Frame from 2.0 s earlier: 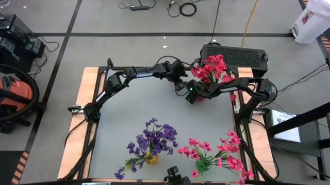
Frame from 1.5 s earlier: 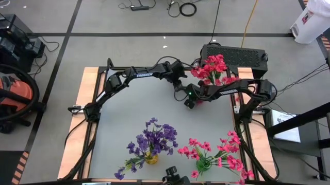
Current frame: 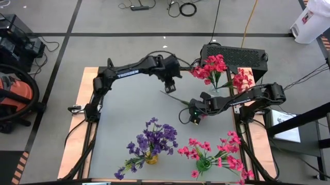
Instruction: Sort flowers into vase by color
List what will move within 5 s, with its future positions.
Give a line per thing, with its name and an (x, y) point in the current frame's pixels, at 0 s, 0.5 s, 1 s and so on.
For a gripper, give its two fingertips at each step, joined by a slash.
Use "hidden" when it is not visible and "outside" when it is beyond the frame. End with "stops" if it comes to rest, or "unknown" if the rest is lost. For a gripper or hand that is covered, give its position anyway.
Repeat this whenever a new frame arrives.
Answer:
pink flower bunch: (194, 109) (195, 113) (197, 118) (197, 119) (197, 120) (197, 120) (197, 120) (195, 115) (192, 108) (189, 99) (190, 92)
robot's left gripper: (172, 80)/(174, 84) (168, 105)/(167, 110) (178, 113)/(177, 119) (178, 113)/(177, 119) (178, 114)/(177, 120) (178, 113)/(177, 118) (178, 115)/(177, 117) (177, 116)/(177, 116) (169, 109)/(169, 109) (165, 99)/(165, 99) (173, 94)/(173, 94)
robot's right gripper: (193, 107)/(194, 106) (195, 115)/(195, 115) (196, 120)/(196, 119) (195, 120)/(195, 119) (193, 120)/(193, 119) (193, 121)/(193, 121) (193, 121)/(193, 121) (193, 122)/(193, 120) (193, 121)/(194, 117) (202, 120)/(202, 114) (212, 117)/(213, 111)

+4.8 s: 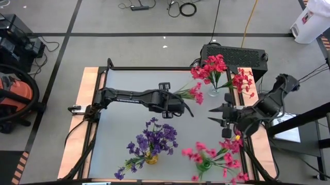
pink flower bunch: (187, 94) (195, 94) (201, 111) (208, 110) (219, 113) (229, 112) (235, 107) (237, 108) (237, 110) (235, 112) (234, 114)
robot's left gripper: (170, 96)/(170, 96) (176, 93)/(176, 93) (182, 109)/(182, 109) (189, 104)/(189, 104) (194, 107)/(194, 107) (205, 105)/(205, 105) (215, 107)/(215, 107) (220, 112)/(220, 112) (221, 111)/(221, 111) (221, 114)/(220, 115) (220, 115)/(220, 115)
robot's right gripper: (208, 117)/(209, 111) (218, 116)/(218, 110) (220, 122)/(220, 116) (224, 126)/(223, 120) (229, 127)/(228, 121) (230, 117)/(231, 110) (228, 113)/(229, 106) (226, 109)/(228, 103) (224, 115)/(226, 108) (221, 117)/(222, 110) (220, 112)/(220, 112)

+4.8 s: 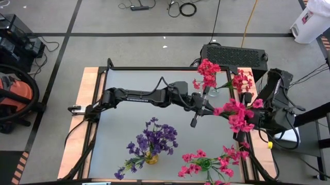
pink flower bunch: (234, 113) (236, 111) (235, 108) (224, 108) (210, 102) (199, 97) (205, 106) (205, 115) (204, 120) (204, 130) (203, 134)
robot's left gripper: (220, 115)/(220, 115) (219, 108)/(217, 113) (201, 91)/(201, 98) (182, 77)/(184, 83) (167, 77)/(169, 84) (160, 80)/(161, 87) (148, 91)/(147, 98) (143, 98)/(142, 105) (144, 101)/(144, 107) stops
robot's right gripper: (220, 114)/(221, 110) (221, 108)/(221, 108) (223, 111)/(223, 111) (214, 115)/(214, 115) (202, 109)/(202, 109) (193, 108)/(193, 108) (204, 115)/(204, 115) (204, 126)/(204, 126) (203, 130)/(203, 130) (203, 141)/(203, 141) (204, 144)/(204, 144)

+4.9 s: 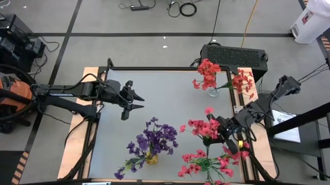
pink flower bunch: (204, 133) (201, 138) (198, 136) (191, 138) stops
robot's left gripper: (145, 100)/(144, 106) (145, 101)/(144, 107) (145, 101)/(144, 107) (145, 101)/(144, 107) (146, 95)/(146, 101) (131, 90)/(130, 97) (123, 96)/(122, 102) (125, 100)/(125, 106) (130, 102)/(130, 108) (132, 104)/(132, 109) (132, 105)/(132, 110)
robot's right gripper: (204, 143)/(204, 143) (201, 148)/(200, 147) (205, 149)/(201, 142) (211, 146)/(206, 137) (217, 135)/(213, 127) (223, 125)/(219, 117) (231, 115)/(228, 106) (232, 114)/(228, 106) (223, 120)/(221, 111) (215, 121)/(213, 112) (212, 123)/(211, 115)

